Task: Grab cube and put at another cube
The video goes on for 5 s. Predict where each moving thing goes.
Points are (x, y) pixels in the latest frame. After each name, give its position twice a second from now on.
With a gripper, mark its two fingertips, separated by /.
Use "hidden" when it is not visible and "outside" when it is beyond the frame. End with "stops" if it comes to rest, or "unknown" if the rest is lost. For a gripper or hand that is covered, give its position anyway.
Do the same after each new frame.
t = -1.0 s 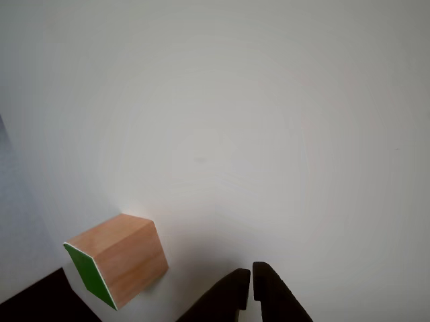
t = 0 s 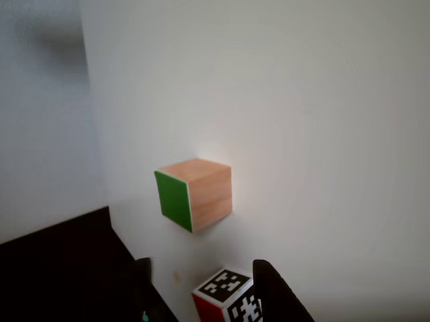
wooden cube with green top: (196, 193) (177, 178) (159, 182) (155, 238) (161, 271) (181, 268) (185, 268) (185, 268) (185, 268) (184, 266) (178, 257)
black robot gripper: (146, 259)/(258, 261) (68, 270)/(259, 259) (40, 277)/(259, 259) (48, 275)/(259, 259) (64, 275)/(259, 259) (94, 276)/(259, 259) (99, 275)/(259, 259) (99, 275)/(259, 259) (99, 275)/(259, 259) (96, 274)/(259, 259) (80, 268)/(259, 258)

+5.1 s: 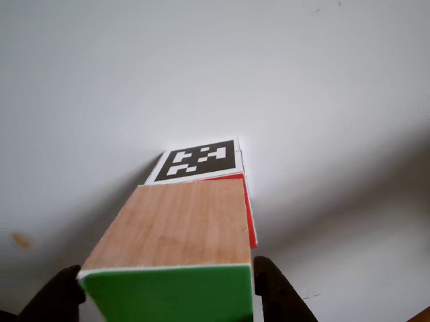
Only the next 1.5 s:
wooden cube with green top: (177, 256) (215, 144) hidden hidden
black robot gripper: (77, 266)/(259, 258) (77, 267)/(259, 258) (147, 268)/(258, 260) (216, 269)/(258, 262)

